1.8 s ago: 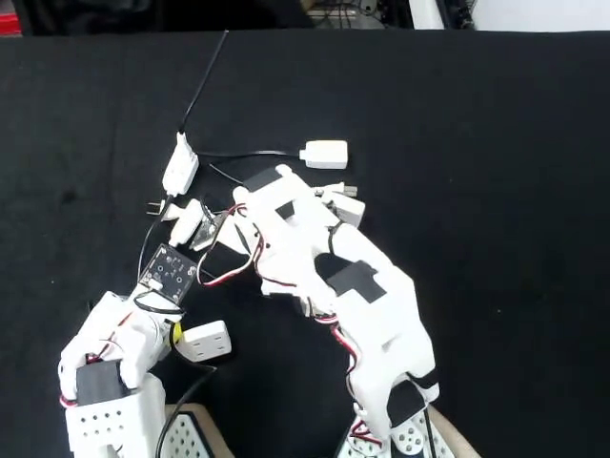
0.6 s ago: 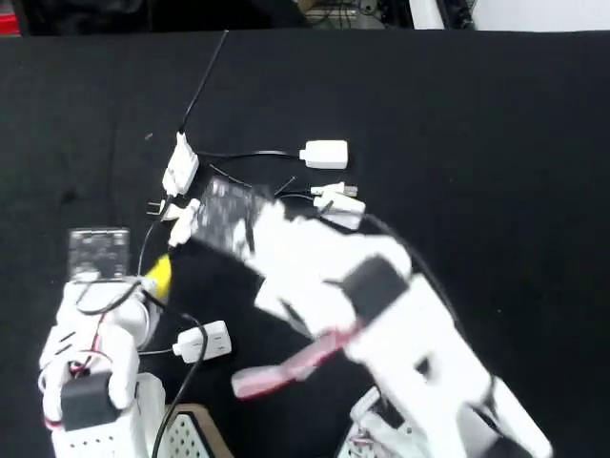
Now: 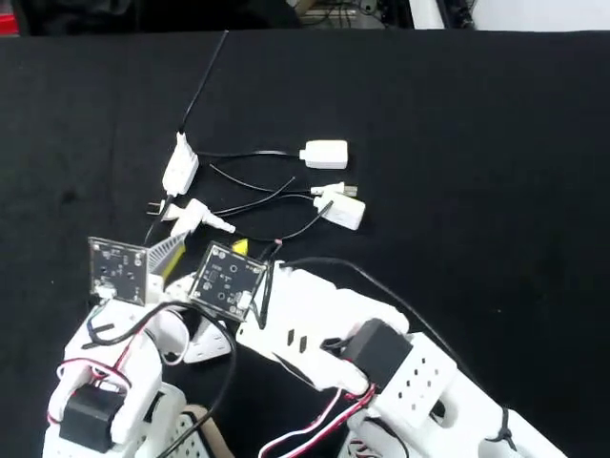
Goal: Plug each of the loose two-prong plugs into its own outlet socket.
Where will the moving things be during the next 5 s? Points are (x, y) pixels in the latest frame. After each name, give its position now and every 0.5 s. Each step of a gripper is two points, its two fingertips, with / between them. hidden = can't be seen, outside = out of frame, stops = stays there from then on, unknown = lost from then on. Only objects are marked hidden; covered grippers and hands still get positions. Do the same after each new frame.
white outlet socket with black cord: (203, 342) (203, 342) (203, 342) hidden hidden hidden hidden hidden (202, 312) (207, 312) (223, 301)
left gripper: (183, 246)/(188, 234) (203, 245)/(144, 239) (193, 328)/(174, 295) (207, 358)/(193, 308) (207, 355)/(193, 308) (203, 344)/(187, 305) (202, 337)/(187, 302) (203, 333)/(189, 301) (205, 329)/(192, 299) (218, 327)/(203, 298) (240, 311)/(225, 286)
right gripper: (238, 241)/(227, 256) (260, 242)/(250, 256) (337, 212)/(325, 222) (383, 198)/(370, 207) (393, 196)/(379, 204) stops

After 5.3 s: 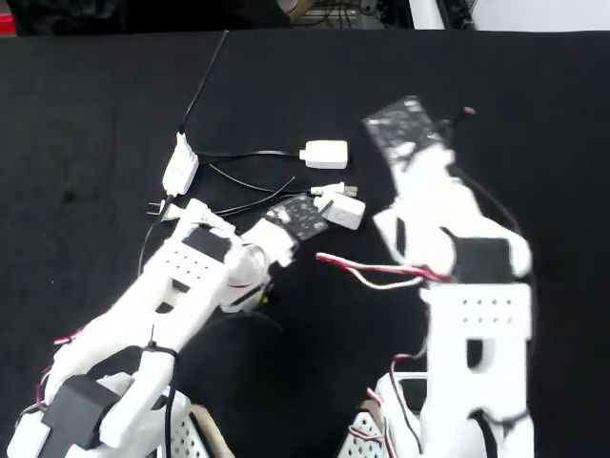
white outlet socket with black cord: (242, 297) (274, 292) (275, 283) (275, 283) (275, 283) (275, 282) (274, 275) (274, 275) (272, 275) (270, 278) (269, 279)
white two-prong plug with black cord: hidden hidden (426, 190) (282, 213) (281, 247) hidden hidden hidden hidden hidden hidden
left gripper: (265, 301)/(248, 278) (299, 306)/(273, 269) (288, 279)/(260, 251) (226, 272)/(175, 255) (190, 287)/(160, 278) (177, 296)/(159, 289) (177, 297)/(160, 290) (177, 297)/(160, 290) (177, 297)/(160, 290) (177, 297)/(160, 290) (191, 300)/(171, 286)
right gripper: (408, 195)/(394, 202) (448, 198)/(432, 203) (431, 186)/(415, 190) (287, 207)/(272, 215) (286, 242)/(272, 252) (297, 261)/(285, 272) (296, 260)/(285, 273) (295, 260)/(284, 273) (293, 260)/(281, 273) (291, 263)/(280, 275) (295, 259)/(287, 276)

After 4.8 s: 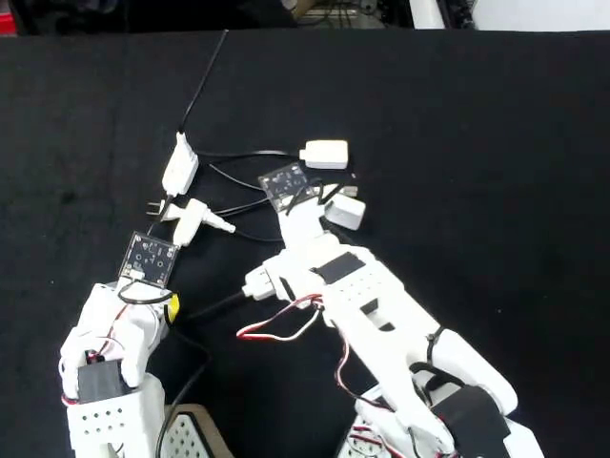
white outlet socket with black cord: (269, 280) (270, 279) (270, 279) (271, 277) hidden hidden hidden hidden hidden (125, 214) (125, 214)
white two-prong plug with black cord: hidden hidden (286, 262) (287, 262) hidden hidden hidden hidden hidden (124, 189) (124, 189)
white socket with inserted plug: (180, 167) (180, 167) (180, 167) (180, 167) (180, 167) (180, 167) (180, 167) (187, 170) (200, 175) stops
left gripper: (177, 297)/(160, 290) (213, 304)/(187, 281) (248, 311)/(215, 272) (271, 310)/(242, 269) (271, 309)/(249, 276) (242, 297)/(223, 276) (167, 262)/(141, 253) (152, 239)/(109, 233) (178, 226)/(110, 216) (288, 233)/(231, 204) (338, 249)/(301, 205)
right gripper: (290, 264)/(279, 277) (303, 251)/(298, 275) (317, 237)/(317, 274) (356, 248)/(354, 280) (368, 269)/(362, 293) (369, 271)/(362, 294) (370, 269)/(363, 292) (399, 266)/(389, 285) (447, 261)/(432, 276) (511, 237)/(496, 244) (551, 244)/(537, 248)

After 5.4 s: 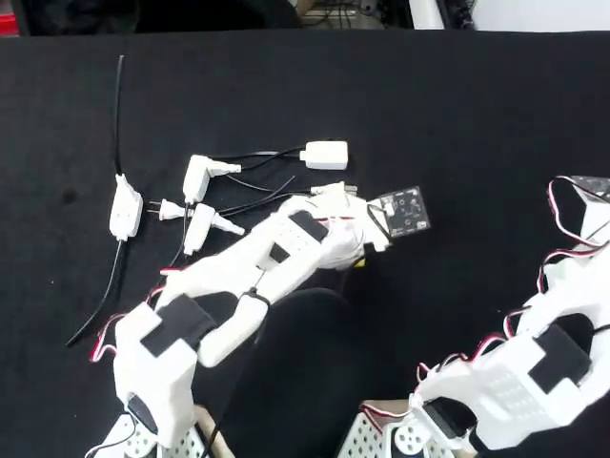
white outlet socket with black cord: hidden hidden hidden hidden hidden (204, 183) (185, 258) hidden hidden hidden hidden
white socket with inserted plug: (206, 227) (206, 227) (206, 227) (203, 229) (198, 236) (203, 250) (204, 253) (204, 253) (204, 253) (204, 253) hidden
left gripper: (362, 262)/(340, 208) (352, 246)/(336, 200) (345, 235)/(335, 198) (340, 233)/(332, 201) (325, 232)/(310, 200) (254, 188)/(212, 163) (230, 275)/(190, 249) (256, 326)/(237, 296) (271, 359)/(246, 309) (265, 366)/(240, 311) (250, 330)/(229, 288)
right gripper: (578, 258)/(564, 260) (573, 261)/(559, 263) (571, 263)/(558, 264) (570, 263)/(557, 265) (570, 263)/(557, 265) (570, 263)/(557, 265) (566, 261)/(552, 263) (553, 253)/(539, 257) stops

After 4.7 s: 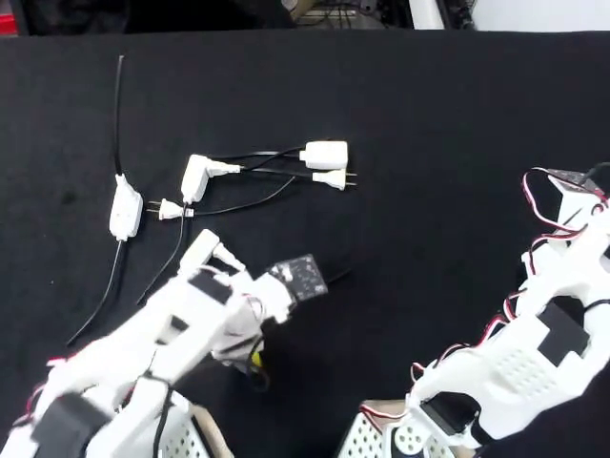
white socket with inserted plug: (204, 253) hidden hidden hidden hidden hidden hidden (203, 214) stops
left gripper: (259, 362)/(236, 309) (243, 310)/(225, 275) (230, 265)/(214, 244) (229, 254)/(211, 234) (231, 253)/(213, 234) (243, 279)/(224, 254) (255, 305)/(234, 275) (259, 322)/(237, 290) (229, 307)/(208, 283) (199, 292)/(179, 276) (174, 283)/(156, 273)
right gripper: (551, 252)/(537, 256) (552, 251)/(538, 255) (553, 251)/(539, 255) (553, 251)/(539, 255) (553, 251)/(539, 255) (553, 251)/(539, 255) (553, 251)/(539, 255) (546, 246)/(532, 251) (509, 219)/(498, 229) (473, 193)/(464, 208) (434, 171)/(428, 190)

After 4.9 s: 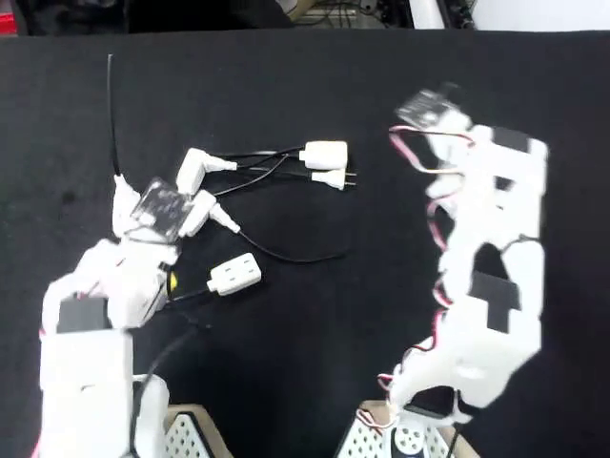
left gripper: (174, 281)/(155, 271) (175, 292)/(159, 283) (175, 304)/(162, 296) (175, 309)/(163, 301) stops
right gripper: (444, 172)/(437, 191) (394, 166)/(389, 188) (343, 161)/(341, 185) (321, 162)/(321, 186) (319, 167)/(322, 187) (323, 160)/(324, 178) (329, 156)/(330, 173) (334, 152)/(334, 169) (338, 149)/(337, 167) (339, 149)/(338, 169) (340, 147)/(340, 172)

